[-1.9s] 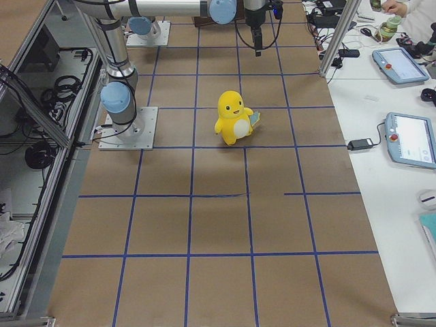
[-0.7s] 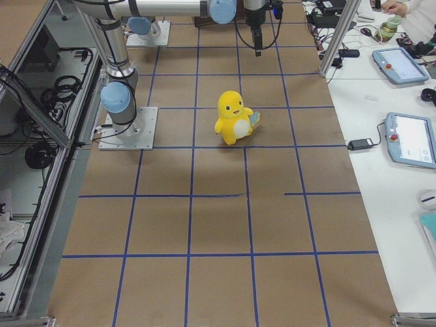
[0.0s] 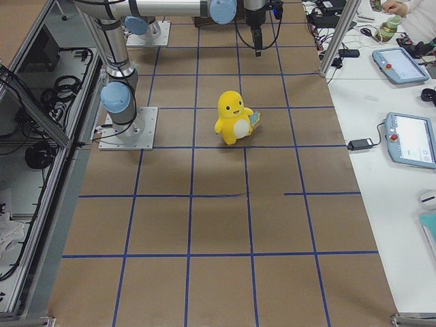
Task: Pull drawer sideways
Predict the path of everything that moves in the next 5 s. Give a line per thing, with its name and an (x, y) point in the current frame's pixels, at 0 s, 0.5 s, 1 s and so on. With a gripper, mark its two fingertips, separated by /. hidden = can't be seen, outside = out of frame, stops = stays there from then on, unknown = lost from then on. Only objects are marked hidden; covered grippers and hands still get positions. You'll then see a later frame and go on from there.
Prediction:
robot's left gripper: outside/(228, 12) outside/(219, 12) outside/(215, 7) outside/(217, 5) outside/(217, 3) outside stops

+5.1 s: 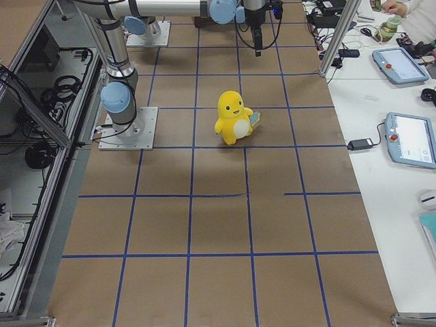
robot's left gripper: outside outside outside/(221, 1) outside/(221, 2) outside/(221, 2) outside/(221, 3) outside/(221, 3) (222, 0)/(221, 4) stops

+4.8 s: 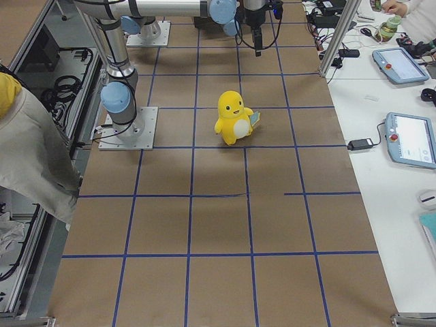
robot's left gripper: (222, 3)/(221, 7) (222, 3)/(222, 7) (223, 3)/(222, 7) (222, 3)/(222, 7) (222, 3)/(221, 7) (222, 3)/(222, 7) outside/(222, 8) outside/(227, 3) outside outside outside

